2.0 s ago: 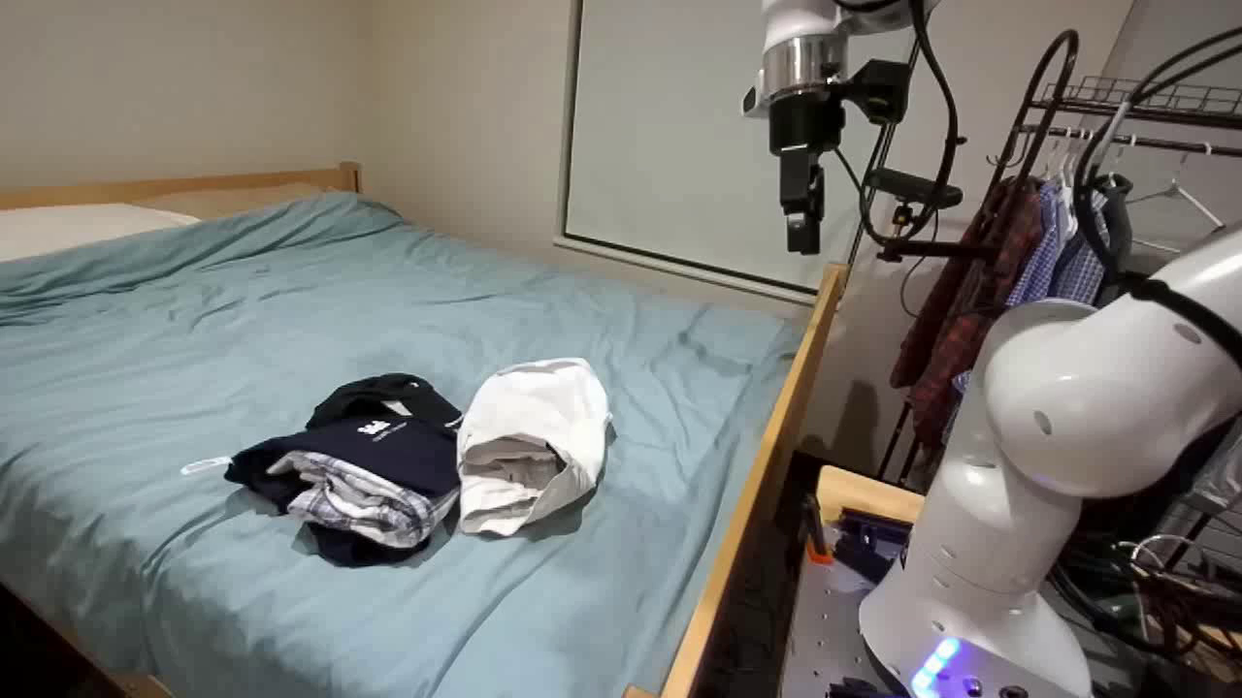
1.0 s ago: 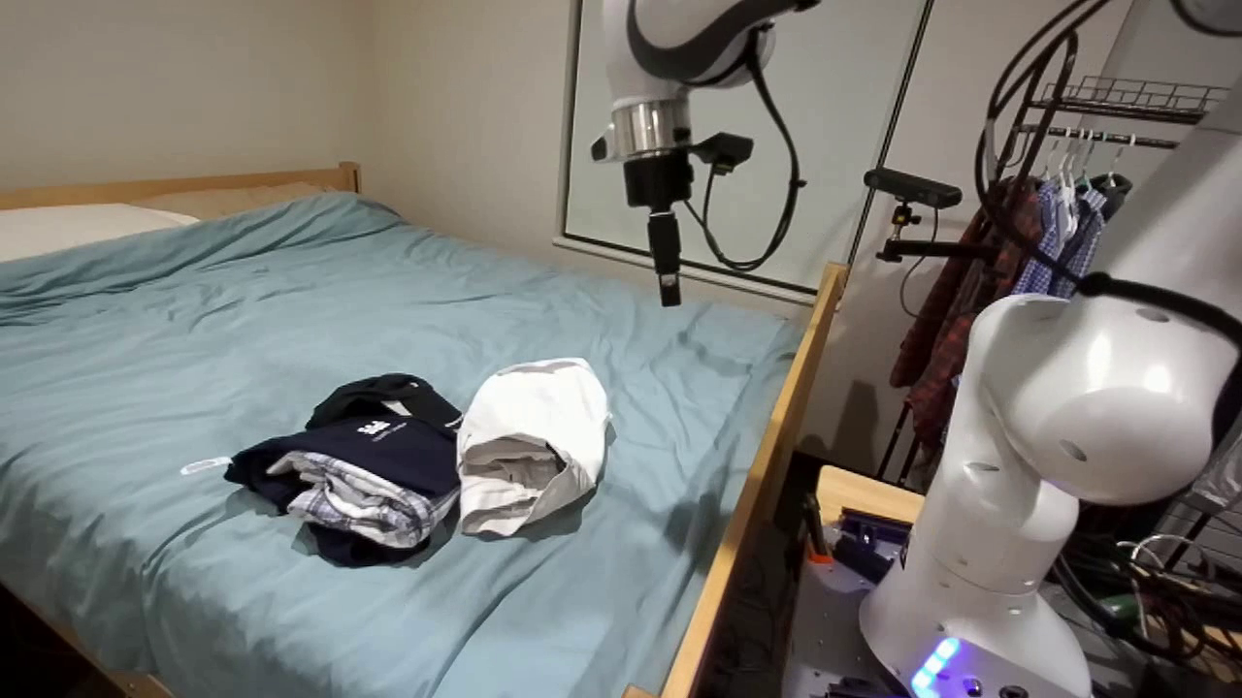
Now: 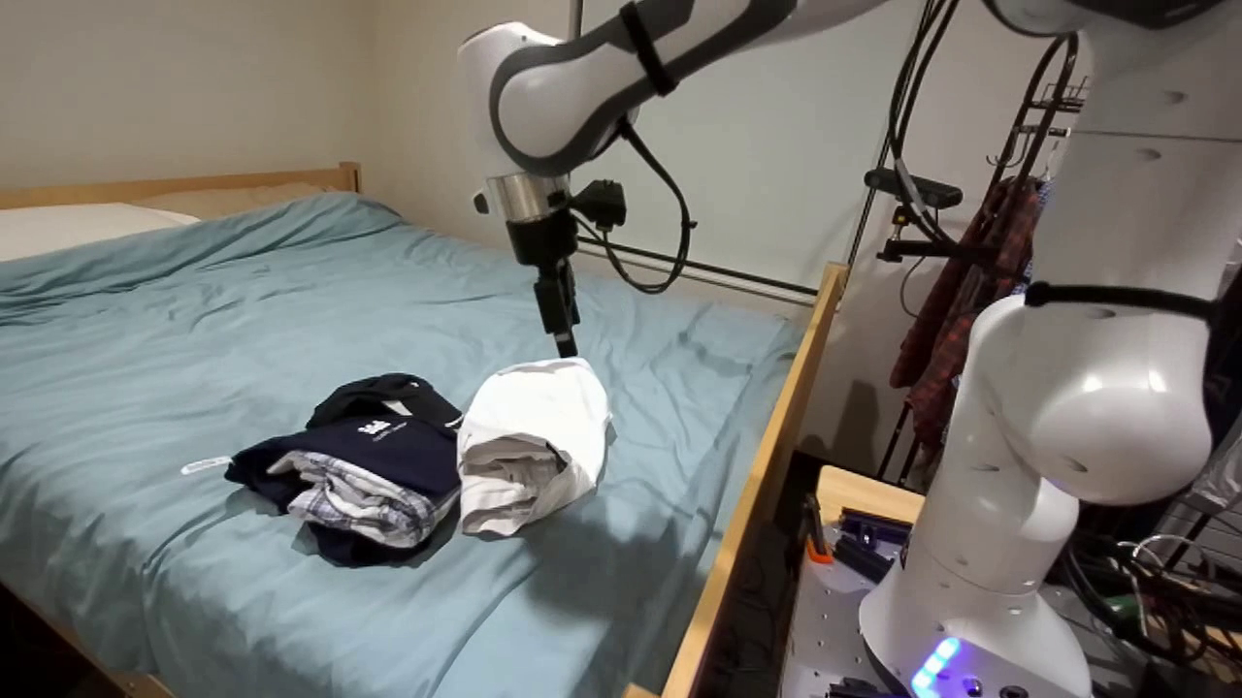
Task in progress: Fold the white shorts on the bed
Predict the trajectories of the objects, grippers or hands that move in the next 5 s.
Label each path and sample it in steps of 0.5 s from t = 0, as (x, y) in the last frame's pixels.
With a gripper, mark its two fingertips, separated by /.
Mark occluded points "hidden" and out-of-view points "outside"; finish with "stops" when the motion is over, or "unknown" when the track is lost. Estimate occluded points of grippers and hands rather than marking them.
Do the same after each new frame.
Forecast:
gripper: (576, 323)/(572, 353) (516, 383)/(511, 420) (516, 395)/(511, 432) (520, 461)/(518, 502) (504, 473)/(504, 516) (476, 419)/(472, 469) (521, 413)/(514, 458) (517, 458)/(509, 500) (503, 509)/(497, 550) (514, 502)/(499, 548) (531, 472)/(514, 520)

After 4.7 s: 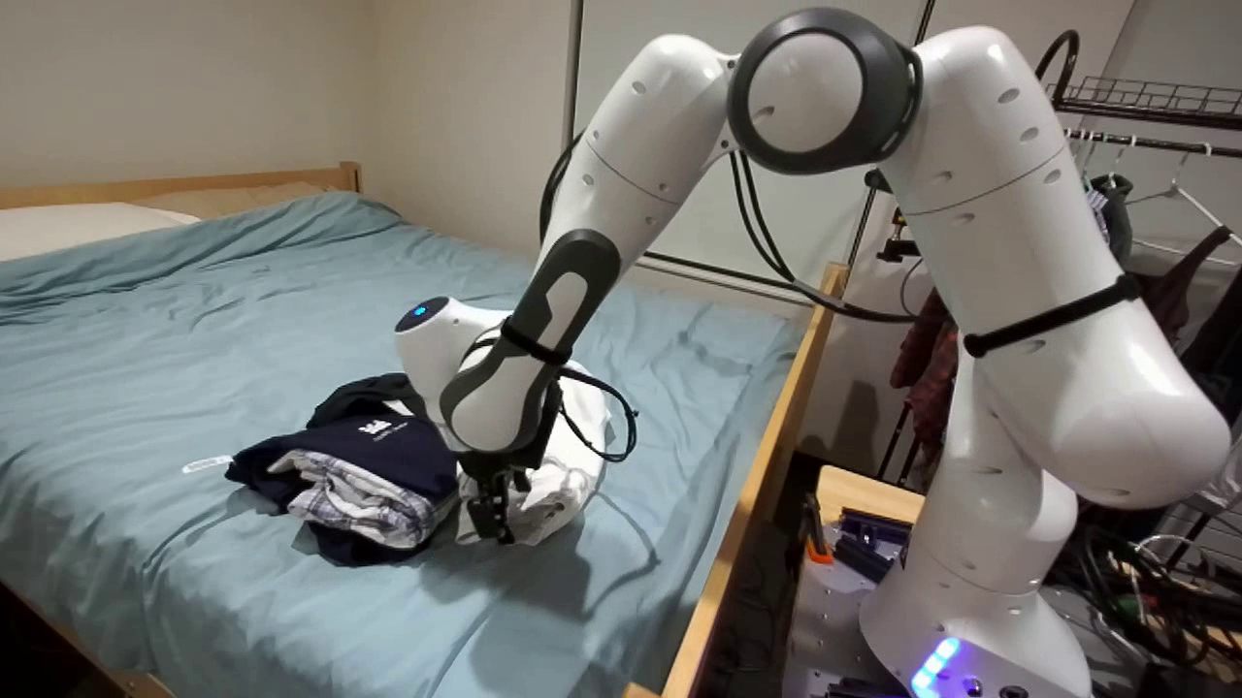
white shorts: (532, 450) (532, 450) (533, 450) (534, 450) (535, 450) (534, 449) (532, 448) (523, 452) (514, 456) (498, 473) (475, 507)
gripper: (525, 491)/(508, 539) (532, 451)/(516, 499) (536, 464)/(523, 514) (564, 495)/(556, 547) (578, 492)/(572, 543) (569, 490)/(563, 543) (561, 472)/(557, 506) (545, 488)/(543, 497) (526, 471)/(524, 478) (475, 529)/(473, 536) (450, 559)/(449, 565)

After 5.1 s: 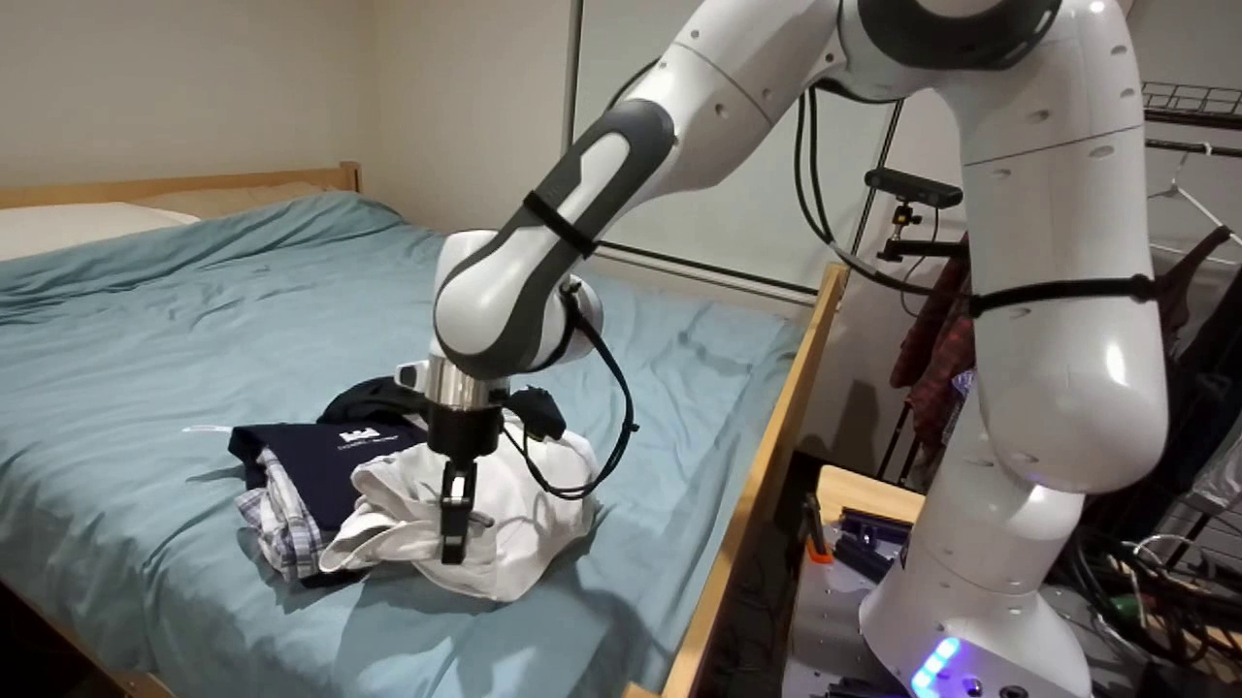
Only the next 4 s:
white shorts: (472, 512) (496, 500) (515, 486) (529, 479) (548, 467) (557, 460) stops
gripper: (452, 556)/(451, 561) (485, 522)/(485, 523) (554, 478)/(552, 479) (576, 475)/(572, 478) (618, 455)/(613, 459) (637, 424)/(617, 440) (612, 417)/(577, 447) (587, 383)/(550, 418) (557, 323)/(515, 360)

